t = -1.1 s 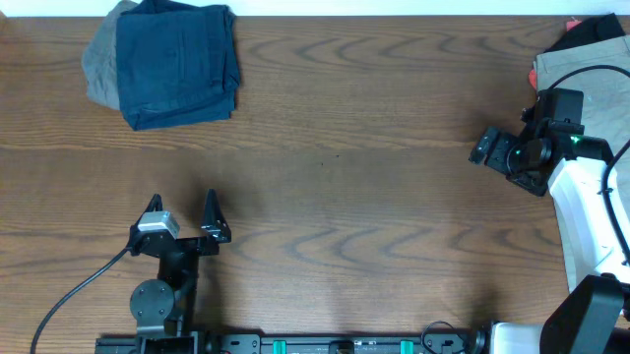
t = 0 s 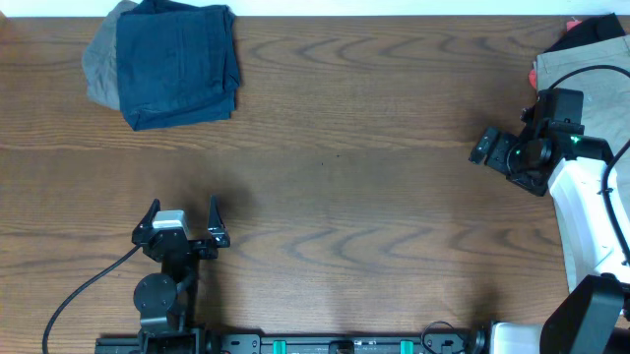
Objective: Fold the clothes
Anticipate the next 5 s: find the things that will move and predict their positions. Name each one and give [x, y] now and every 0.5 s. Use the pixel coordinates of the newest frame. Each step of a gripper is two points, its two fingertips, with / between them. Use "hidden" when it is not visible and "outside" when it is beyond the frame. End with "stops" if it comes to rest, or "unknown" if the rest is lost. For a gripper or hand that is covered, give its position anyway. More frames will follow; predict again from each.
right gripper: [472, 162]/[486, 135] [473, 162]/[487, 135] [481, 163]/[495, 138] [489, 195]/[517, 181] [481, 182]/[537, 191] [470, 189]/[528, 191] [464, 194]/[522, 194] stops

